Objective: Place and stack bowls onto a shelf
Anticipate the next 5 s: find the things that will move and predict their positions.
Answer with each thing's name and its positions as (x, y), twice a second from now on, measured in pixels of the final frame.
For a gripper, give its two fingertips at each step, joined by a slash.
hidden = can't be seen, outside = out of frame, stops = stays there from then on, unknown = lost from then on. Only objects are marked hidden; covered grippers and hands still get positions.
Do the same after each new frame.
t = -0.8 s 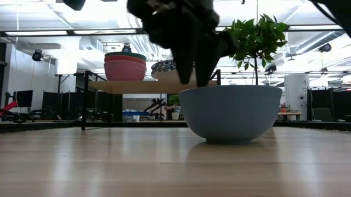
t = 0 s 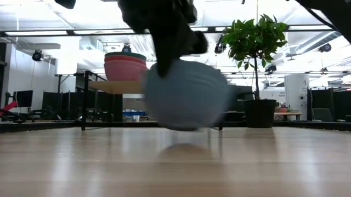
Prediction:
gray bowl: (186, 95) (113, 9) (128, 20) (135, 31) (133, 39) (129, 48) (126, 55) stops
robot's right gripper: (177, 80)/(177, 81) outside (127, 17)/(127, 17) (134, 26)/(134, 26) (130, 34)/(130, 34) (129, 33)/(132, 32) (127, 35)/(128, 35) (126, 39)/(126, 39) (120, 18)/(120, 18) (134, 16)/(134, 16) (172, 19)/(172, 19)

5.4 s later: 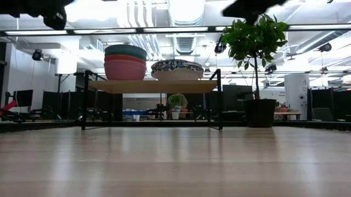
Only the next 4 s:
robot's left gripper: outside (80, 20)/(80, 20) (74, 22)/(74, 22) (79, 21)/(79, 21) (87, 38)/(87, 38) (88, 44)/(88, 44) (89, 47)/(89, 47) stops
robot's right gripper: (217, 13)/(217, 13) (256, 15)/(256, 15) (285, 1)/(285, 1) (285, 22)/(285, 22) (283, 42)/(283, 42) (283, 62)/(283, 62) stops

